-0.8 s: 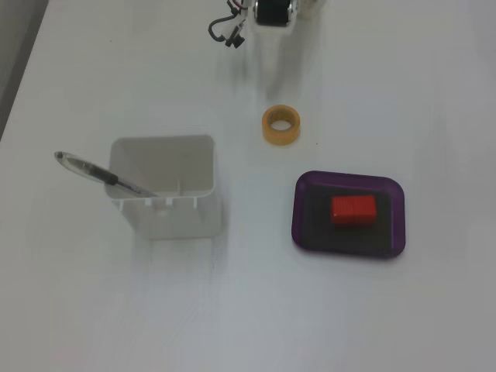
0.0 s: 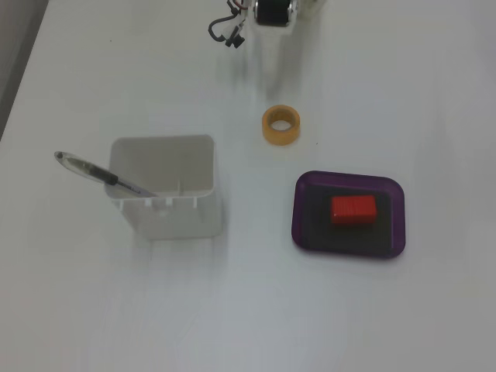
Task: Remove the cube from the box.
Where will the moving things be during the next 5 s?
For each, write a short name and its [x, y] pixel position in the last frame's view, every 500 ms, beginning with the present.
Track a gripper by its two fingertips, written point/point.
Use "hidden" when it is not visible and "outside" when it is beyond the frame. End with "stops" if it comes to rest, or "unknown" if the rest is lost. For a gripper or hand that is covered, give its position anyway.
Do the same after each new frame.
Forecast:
red block: [353, 210] [353, 210] [353, 210] [353, 210] [353, 210] [353, 208] [359, 161] [358, 121] [335, 120] [315, 130] [328, 124]
gripper: [270, 78]/[270, 81] [267, 77]/[266, 77] [311, 75]/[311, 77] [367, 139]/[371, 157] [354, 198]/[357, 219] [348, 200]/[349, 206] [365, 182]/[366, 187] [355, 121]/[357, 126] [328, 126]/[329, 130] [313, 127]/[313, 131] [324, 123]/[324, 127]

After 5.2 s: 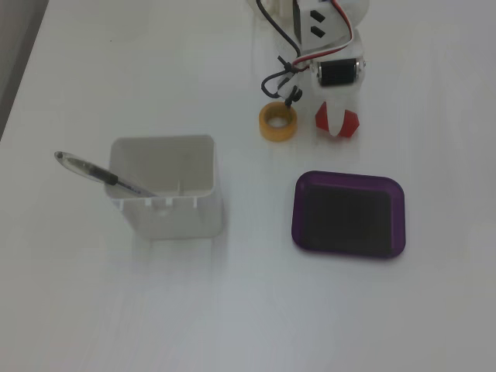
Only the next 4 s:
red block: [337, 120] [339, 123] [334, 143] [333, 148] stops
gripper: [334, 119]/[335, 123] [337, 122]/[338, 126] [334, 118]/[337, 134] [340, 75]/[346, 82] [303, 84]/[303, 87] [292, 82]/[291, 88] [291, 81]/[291, 82] stops

